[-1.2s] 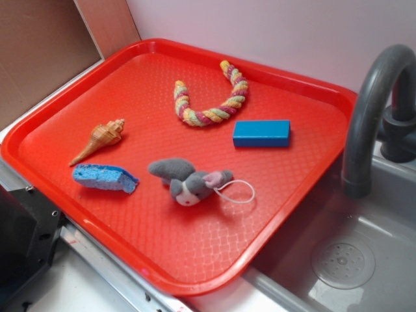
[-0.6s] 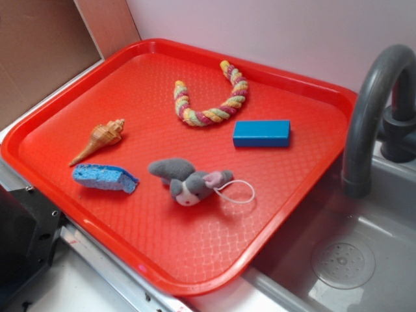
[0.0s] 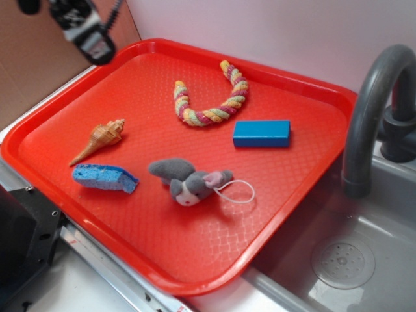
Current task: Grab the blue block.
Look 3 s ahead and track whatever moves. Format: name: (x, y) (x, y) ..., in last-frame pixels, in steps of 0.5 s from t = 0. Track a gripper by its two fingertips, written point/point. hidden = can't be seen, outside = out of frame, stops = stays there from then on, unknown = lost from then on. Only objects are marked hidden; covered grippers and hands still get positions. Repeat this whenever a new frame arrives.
blue rectangular block: (261, 133) (261, 133) (261, 133) (267, 129) (271, 127) (256, 122) (240, 116)
robot's right gripper: (98, 33)/(112, 61) (181, 61)/(186, 94) (242, 95)/(243, 127) (267, 125)/(264, 158) (276, 131)/(272, 166) (277, 134)/(274, 160) (230, 111)/(234, 131)

